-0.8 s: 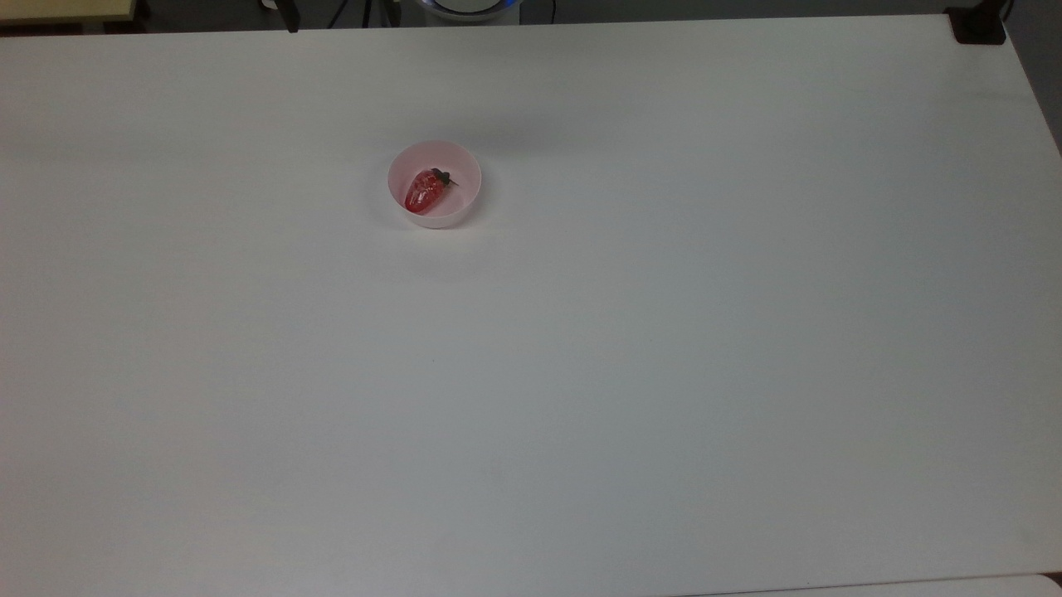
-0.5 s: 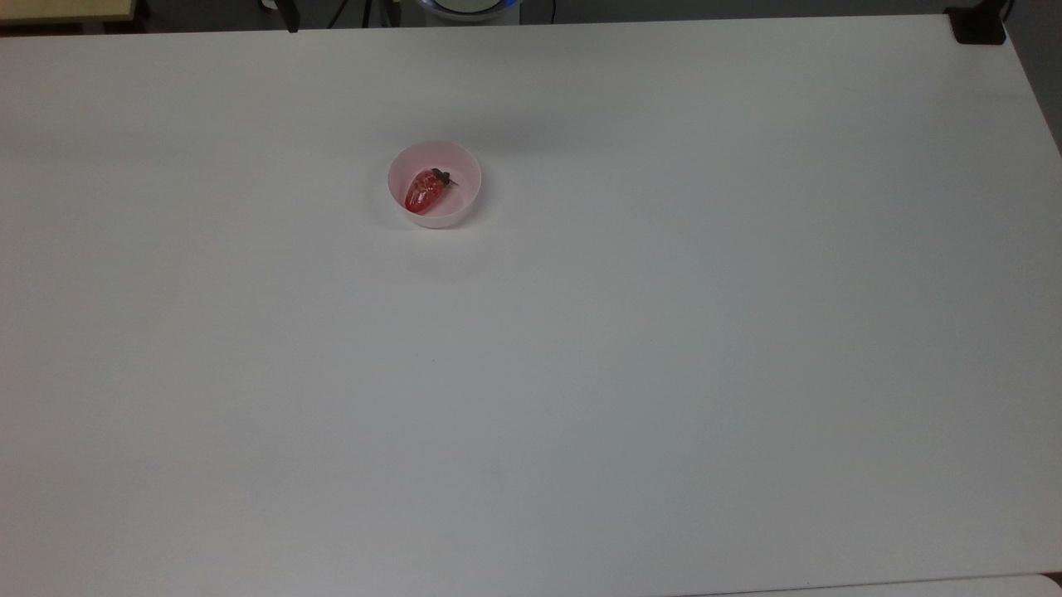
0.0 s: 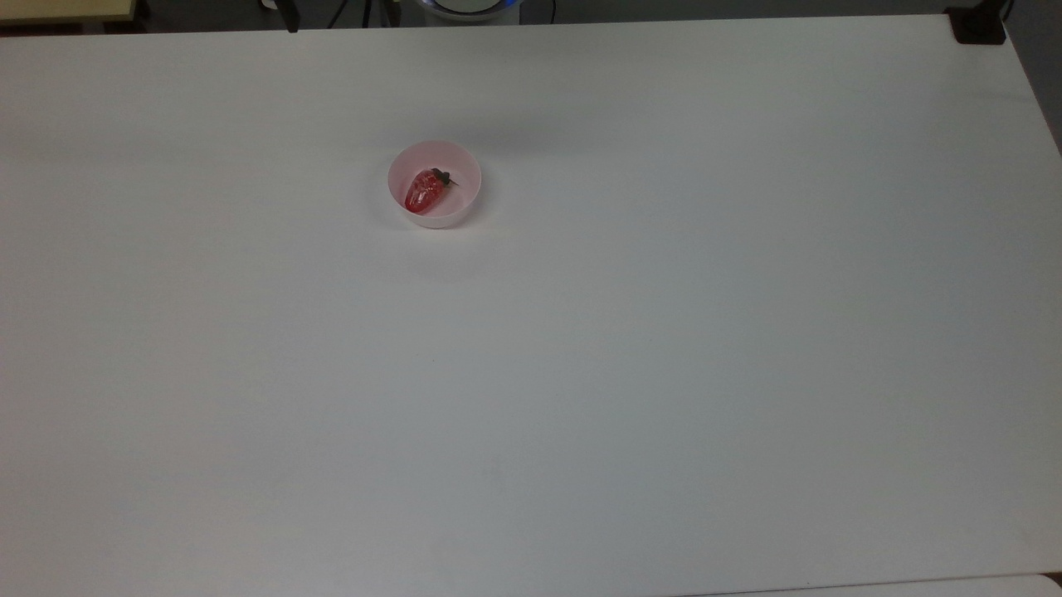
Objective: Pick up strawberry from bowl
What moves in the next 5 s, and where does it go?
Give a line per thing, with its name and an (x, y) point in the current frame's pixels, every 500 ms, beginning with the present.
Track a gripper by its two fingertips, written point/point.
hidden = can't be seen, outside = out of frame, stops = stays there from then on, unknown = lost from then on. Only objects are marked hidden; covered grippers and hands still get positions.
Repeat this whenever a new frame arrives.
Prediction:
red strawberry: (428, 189) (428, 189) (428, 189) (428, 189) (427, 191) (429, 191) (434, 188) (437, 185) (436, 182) (428, 177) (392, 145)
black robot gripper: (294, 32)/(395, 25) (300, 67)/(395, 55) (338, 127)/(412, 118) (385, 172)/(441, 170) (405, 188)/(458, 191) (412, 197)/(458, 202) (418, 198)/(453, 201) (418, 195)/(456, 196) (416, 185)/(459, 186) (415, 179)/(445, 180) (378, 146)/(411, 147)

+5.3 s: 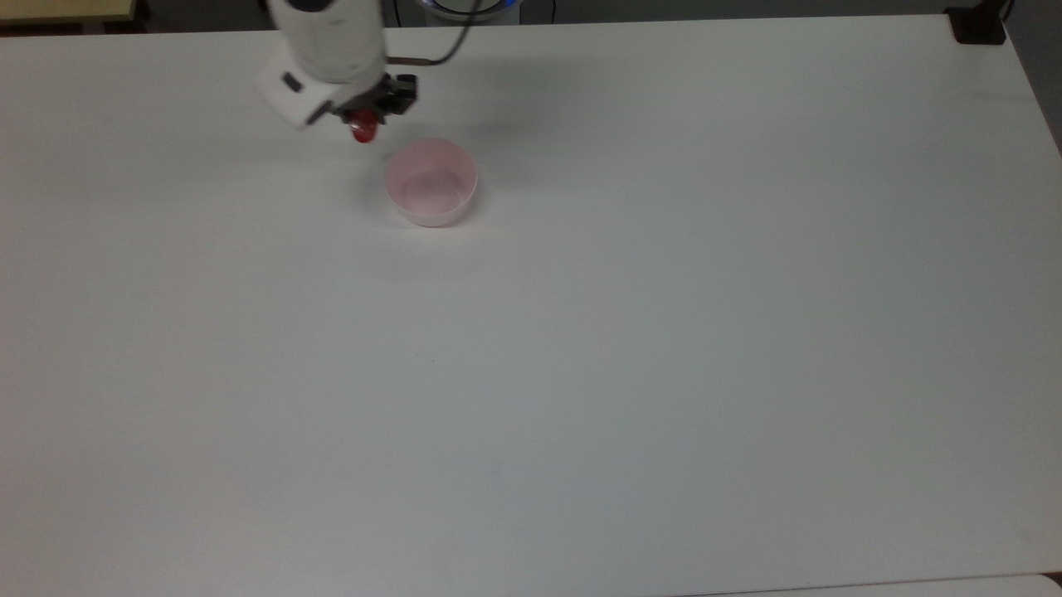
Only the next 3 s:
red strawberry: (362, 121) (257, 115) (244, 137) (239, 148) stops
black robot gripper: (347, 121)/(382, 123) (242, 116)/(277, 116) (208, 133)/(270, 133) (211, 93)/(291, 99) (285, 15)/(375, 29) (335, 41)/(435, 53) (330, 75)/(431, 83)

